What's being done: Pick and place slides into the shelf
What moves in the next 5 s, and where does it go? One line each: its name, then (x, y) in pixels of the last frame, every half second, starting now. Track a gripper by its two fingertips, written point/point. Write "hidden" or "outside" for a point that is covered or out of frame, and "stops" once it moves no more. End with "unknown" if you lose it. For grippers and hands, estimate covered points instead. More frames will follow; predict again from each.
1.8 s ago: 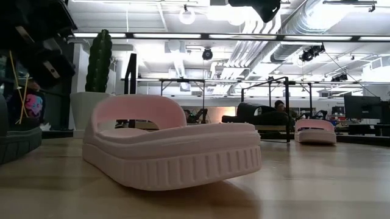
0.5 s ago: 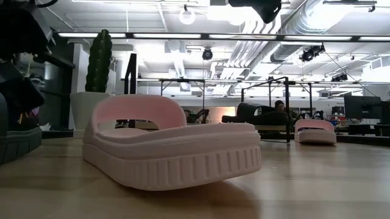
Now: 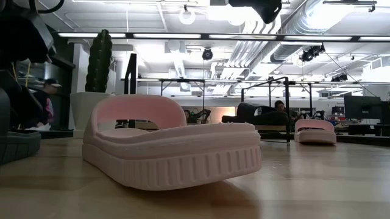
black slide sandal: (12, 134) (6, 134) (7, 134) (7, 135) (7, 135) (10, 137) (14, 141) (18, 144) (18, 140) (19, 121) (26, 71)
robot's right gripper: outside/(231, 1) outside/(231, 1) outside/(231, 1) outside/(231, 1) outside/(231, 2) outside/(231, 2) outside/(231, 1) outside/(231, 2) outside/(231, 2) outside/(230, 3) outside

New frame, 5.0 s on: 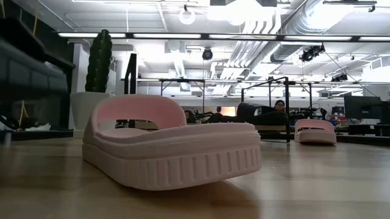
black slide sandal: (26, 71) (43, 29) (62, 18) (105, 4) (122, 2) (129, 2) (136, 3) (138, 3) (148, 5) stops

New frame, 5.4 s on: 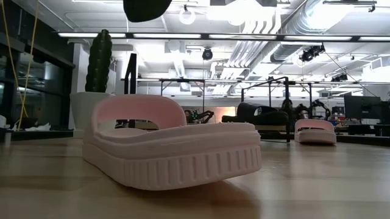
black slide sandal: (147, 5) (144, 5) (143, 5) (149, 7) (166, 10) (187, 14) (208, 18) (215, 28) (214, 45) (215, 61) (219, 71)
robot's right gripper: outside outside outside outside outside outside outside outside (216, 23)/(215, 23) (217, 44)/(217, 43) (223, 60)/(223, 60)

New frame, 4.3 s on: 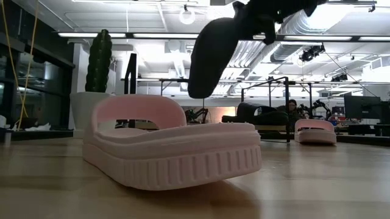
black slide sandal: (214, 57) (218, 67) (221, 78) (224, 87) (224, 95) (227, 100) (231, 103) (232, 105) (233, 107) stops
robot's right gripper: (216, 36)/(216, 36) (220, 53)/(219, 53) (225, 65)/(225, 64) (227, 70)/(227, 70) (224, 83)/(224, 82) (232, 94)/(232, 93) (237, 98)/(235, 97) (240, 100)/(237, 99) (242, 101)/(236, 99) (244, 102)/(238, 101) (245, 100)/(239, 101)

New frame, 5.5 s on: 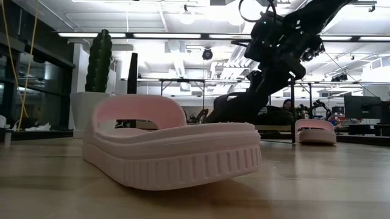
robot's left gripper: outside outside outside outside outside (157, 7)/outside (161, 11)/outside (161, 22)/(153, 6) (162, 18)/(153, 3) (164, 22)/(156, 9) (164, 22)/(156, 10)
robot's right gripper: (252, 102)/(245, 103) (250, 101)/(244, 102) (243, 96)/(237, 97) (228, 84)/(225, 84) (227, 80)/(223, 81) (234, 79)/(231, 78) (261, 91)/(258, 89) (283, 97)/(281, 93) (298, 99)/(296, 93) (312, 97)/(310, 90) (320, 94)/(318, 85)

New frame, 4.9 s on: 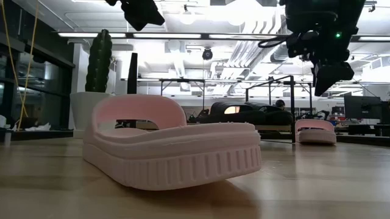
robot's left gripper: (164, 22)/(156, 10) (164, 22)/(156, 10) (164, 22)/(157, 9) (166, 20)/(159, 8) (166, 20)/(159, 8) (166, 20)/(159, 8) (167, 19)/(161, 6) stops
robot's right gripper: (318, 94)/(316, 86) (324, 76)/(323, 68) (326, 45)/(325, 43) (330, 38)/(328, 38) (324, 46)/(324, 43) (318, 49)/(320, 47) (312, 49)/(314, 46) (310, 49)/(315, 45) (310, 38)/(316, 38) (297, 52)/(302, 52) (291, 76)/(296, 75)

